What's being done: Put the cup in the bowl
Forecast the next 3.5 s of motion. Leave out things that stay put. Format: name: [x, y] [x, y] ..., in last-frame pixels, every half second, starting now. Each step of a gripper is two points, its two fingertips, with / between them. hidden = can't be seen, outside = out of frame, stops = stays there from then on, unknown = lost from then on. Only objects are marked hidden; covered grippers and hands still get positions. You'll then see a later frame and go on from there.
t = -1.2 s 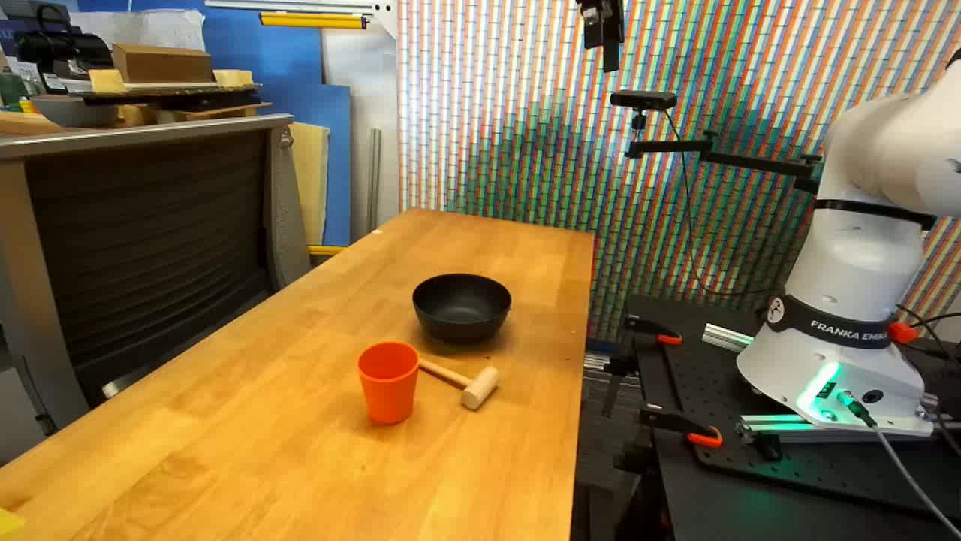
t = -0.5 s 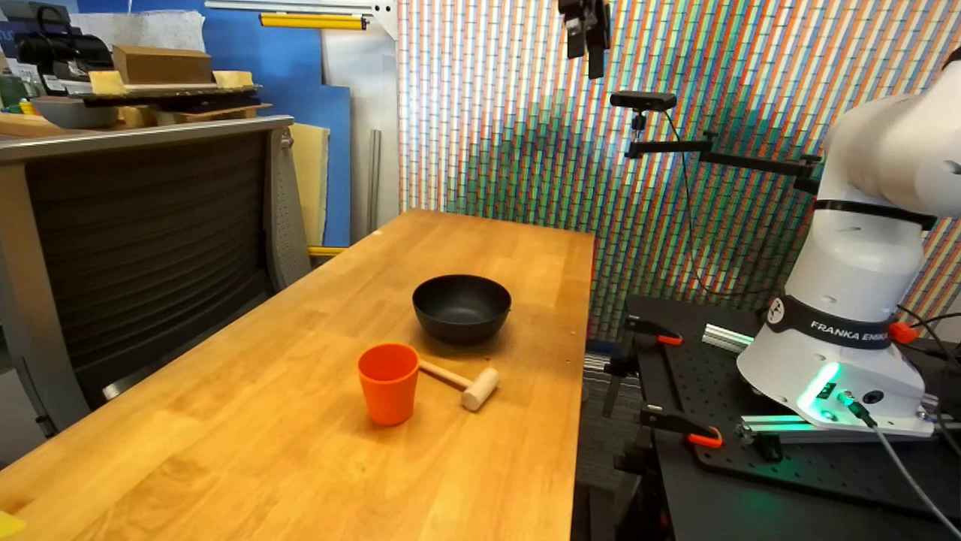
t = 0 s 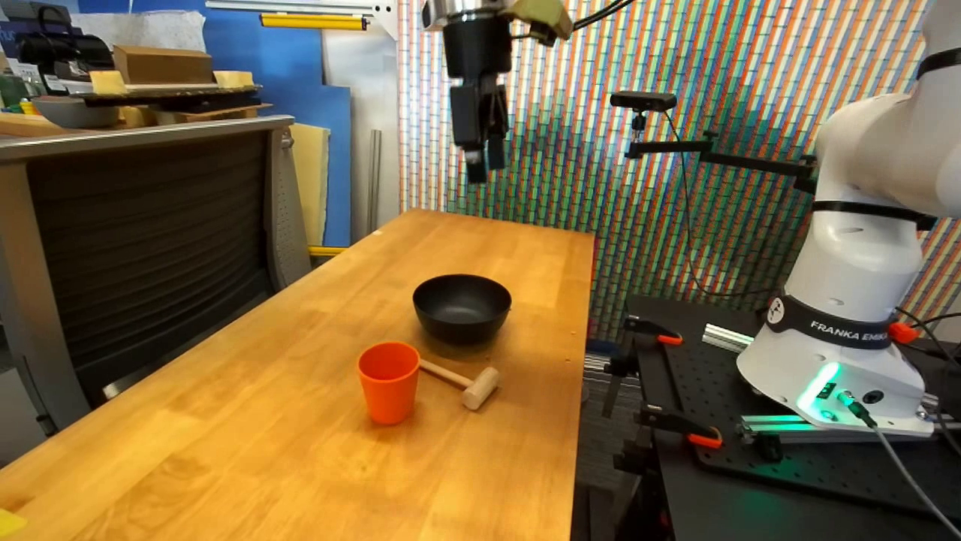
orange cup: [389, 382] [389, 382] [389, 382] [399, 384] [408, 382] [407, 319] [418, 240] [456, 277]
gripper: [497, 168]/[479, 182] [436, 270]/[417, 303] [433, 309]/[414, 344] [432, 347]/[416, 375] [425, 368]/[421, 374] [407, 298]/[405, 300] [436, 225]/[434, 226] [473, 268]/[471, 269]

